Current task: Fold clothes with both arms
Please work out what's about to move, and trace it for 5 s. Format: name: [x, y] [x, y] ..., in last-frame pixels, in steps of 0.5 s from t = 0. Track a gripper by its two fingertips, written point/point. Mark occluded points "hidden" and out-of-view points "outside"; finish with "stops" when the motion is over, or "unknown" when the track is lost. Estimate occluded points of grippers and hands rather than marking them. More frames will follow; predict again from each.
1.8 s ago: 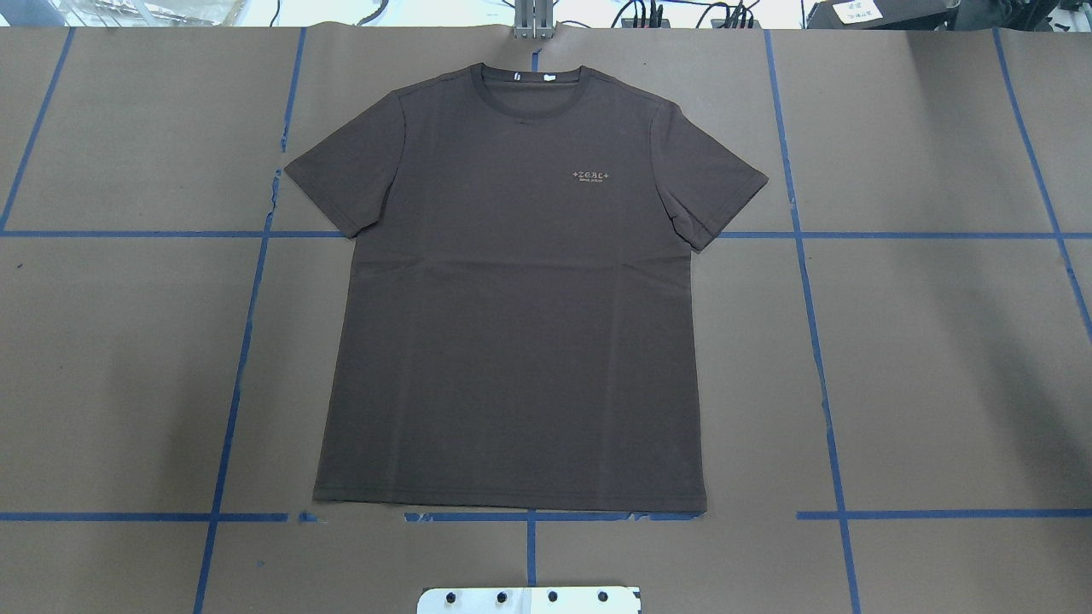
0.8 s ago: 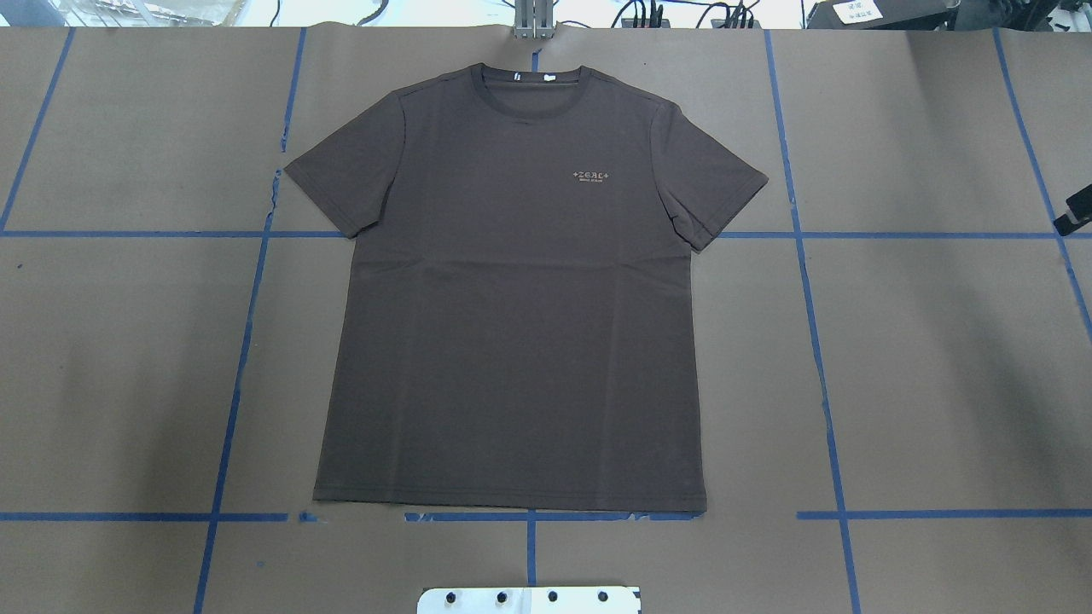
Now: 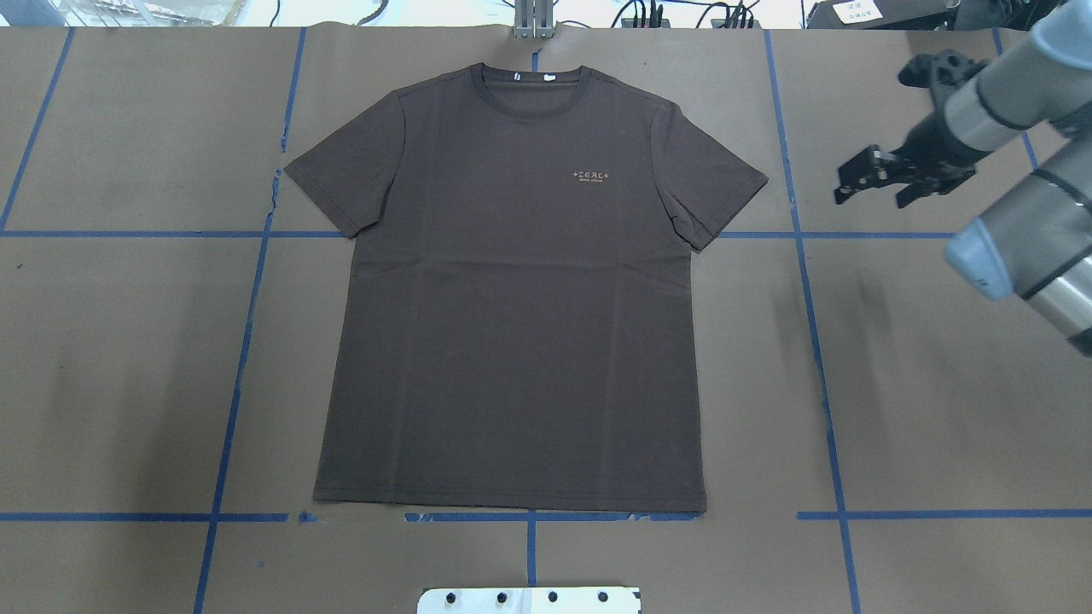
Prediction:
robot's left gripper: outside outside outside outside outside outside outside outside outside [65, 200]/[117, 207] [235, 204]/[289, 202]
robot's right gripper: [832, 200]/[888, 204] [756, 192]/[807, 202] [745, 180]/[786, 190] [743, 172]/[784, 182] [743, 171]/[782, 181] [750, 173]/[768, 178] [745, 167]/[746, 168] [664, 154]/[665, 154] [613, 155]/[614, 155] [591, 134]/[625, 147] [589, 124]/[644, 149]

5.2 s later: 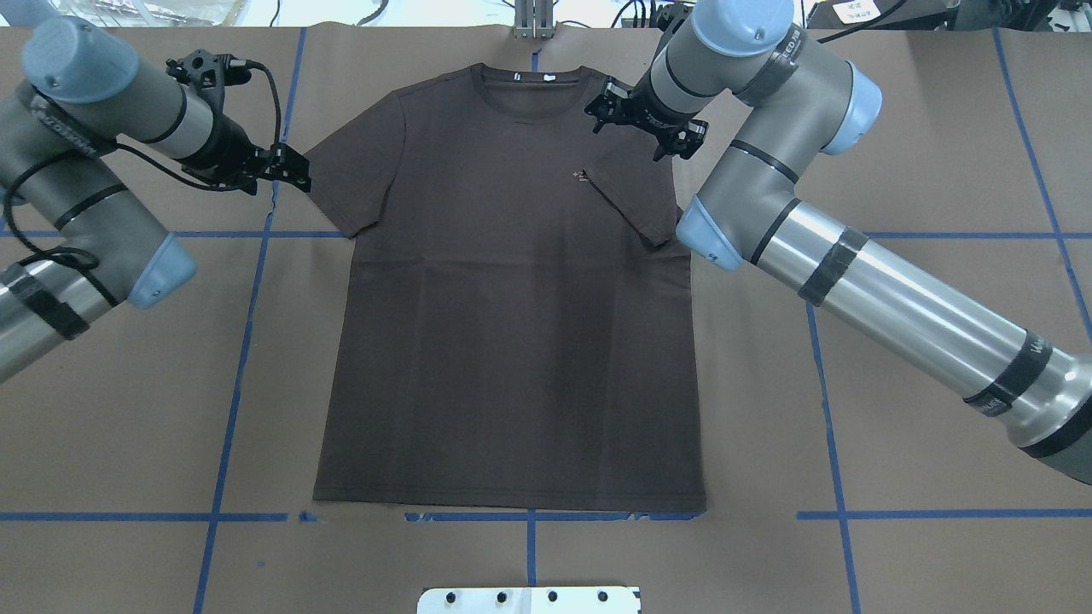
robot's left gripper: [258, 188]/[309, 186] [267, 166]/[311, 165] [272, 165]/[307, 164] [277, 168]/[306, 167] [284, 167]/[305, 167] [307, 159]/[307, 159] [293, 163]/[307, 163] [283, 165]/[312, 164] [285, 169]/[312, 168] [286, 171]/[311, 170] [304, 170]/[305, 170]
robot's right gripper: [600, 130]/[655, 155] [618, 135]/[673, 161] [623, 140]/[677, 166] stops

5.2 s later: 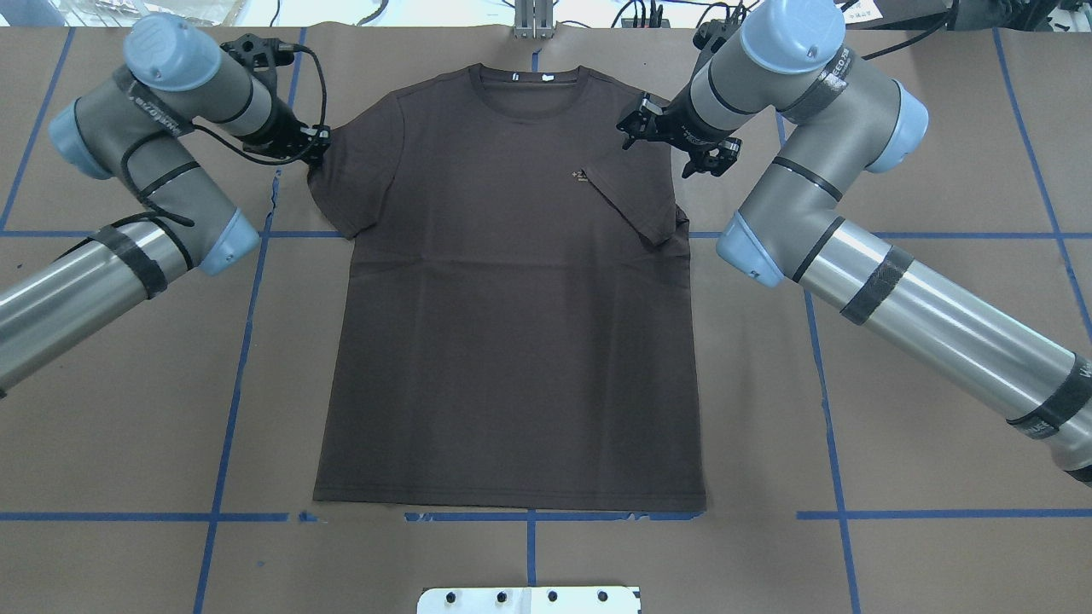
robot's left gripper: [318, 163]/[319, 163] [415, 164]/[416, 164] [450, 174]/[453, 173] [447, 186]/[482, 173] [435, 234]/[471, 220] [441, 245]/[477, 230] [443, 252]/[480, 236] [437, 256]/[474, 240] [427, 265]/[464, 249] [350, 377]/[389, 364] [332, 467]/[367, 455]
robot's right gripper: [629, 146]/[683, 172] [635, 146]/[689, 172] [642, 150]/[696, 176] [637, 198]/[691, 227] [646, 369]/[703, 402] [671, 459]/[716, 489] [682, 489]/[723, 515] [691, 497]/[712, 510] [694, 503]/[695, 504] stops

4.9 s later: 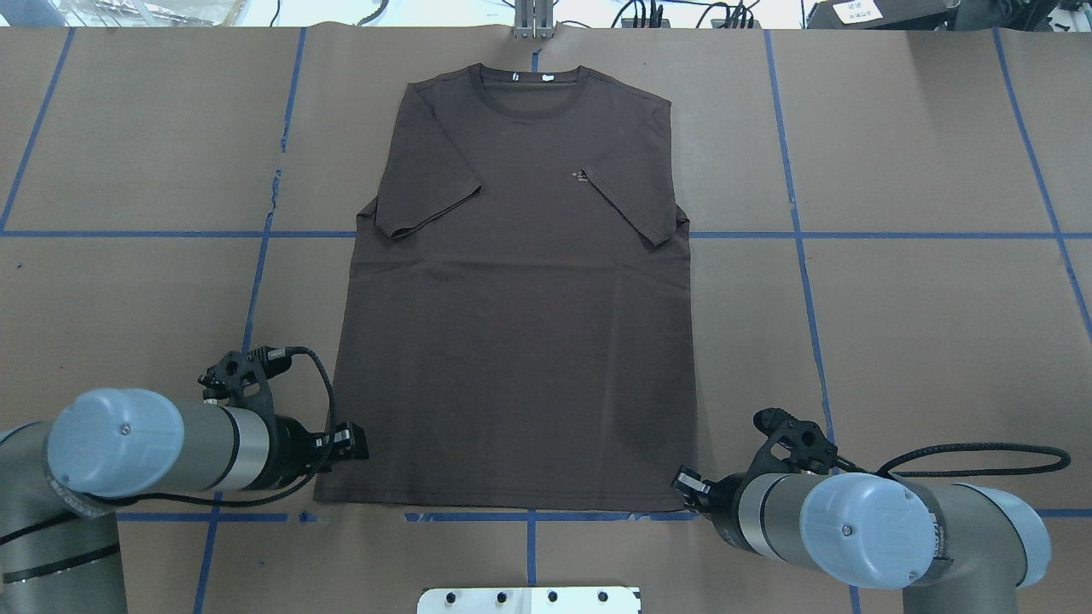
dark brown T-shirt: [520, 297] [520, 297] [520, 297] [520, 297] [520, 297] [520, 297] [521, 298] [526, 327] [531, 368] [529, 329] [528, 275]
robot's left gripper: [332, 461]/[367, 449] [324, 486]/[359, 473] [317, 488]/[353, 475] [312, 490]/[349, 476] [311, 491]/[348, 477] [312, 492]/[343, 480] [327, 491]/[331, 489] [341, 514]/[341, 514] [346, 596]/[347, 596] [344, 433]/[344, 432] [350, 282]/[351, 282]
robot's right gripper: [692, 501]/[693, 502] [694, 500]/[695, 501] [694, 500]/[696, 501] [695, 499]/[697, 500] [695, 491]/[697, 491] [696, 487]/[697, 488] [696, 487]/[698, 488] [717, 504]/[719, 505] [744, 547]/[746, 548] [700, 371]/[702, 372] [700, 232]/[701, 233]

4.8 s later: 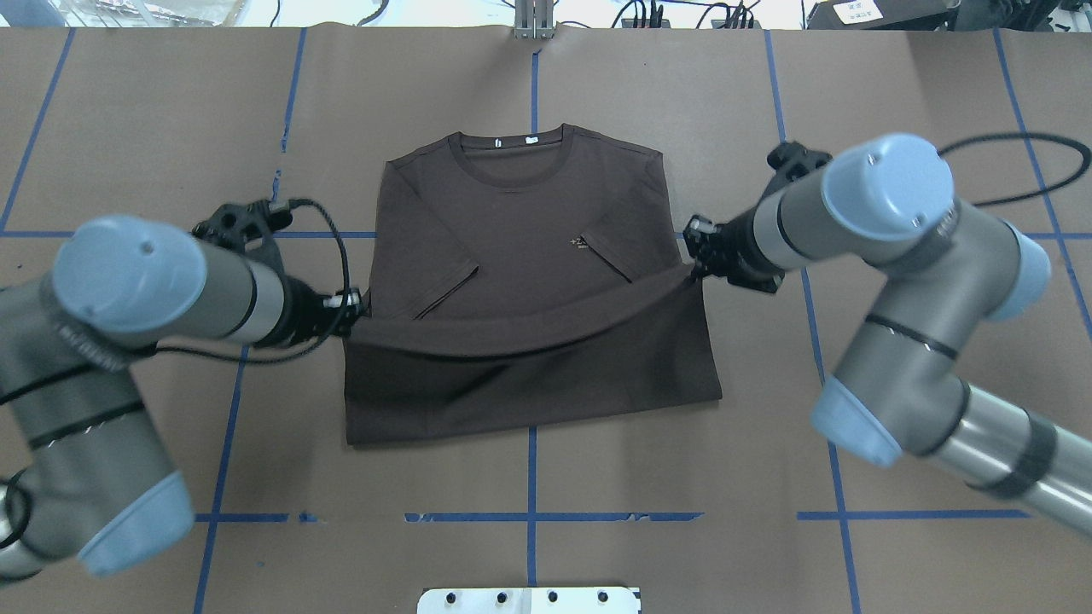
dark brown T-shirt: [529, 287] [527, 260] [526, 254] [526, 254] [526, 254] [526, 254] [526, 254] [526, 254] [526, 254] [542, 278] [577, 327]
robot's left gripper: [346, 331]/[347, 331] [346, 225]/[347, 225] [354, 181]/[357, 180] [346, 166]/[373, 156] [345, 159]/[373, 148] stops
robot's right gripper: [698, 272]/[699, 273] [695, 191]/[697, 192] [675, 166]/[676, 166] [642, 139]/[672, 157] [657, 218]/[700, 245] [668, 275]/[711, 302] [675, 320]/[714, 346] [692, 330]/[727, 354] [701, 343]/[702, 344] [700, 340]/[701, 341] [729, 421]/[730, 422]

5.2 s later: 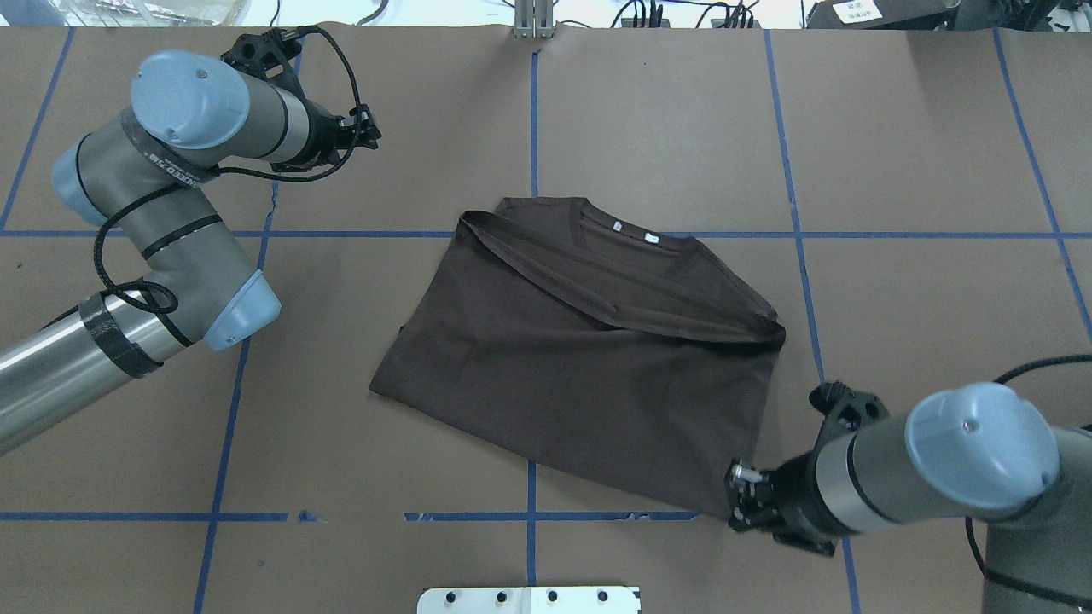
dark brown T-shirt: [592, 348] [632, 464] [636, 476] stops
robot's left gripper: [341, 158]/[374, 143] [357, 164]/[391, 148] [364, 219]/[399, 199] [405, 374]/[439, 347] [420, 493]/[455, 465] [413, 506]/[448, 479] [407, 500]/[440, 475] [407, 489]/[439, 466] [409, 486]/[437, 466] [410, 481]/[434, 464] [422, 463]/[422, 463]
robot's right gripper: [734, 519]/[735, 520] outside outside [740, 427]/[802, 474] [743, 351]/[802, 393] stops

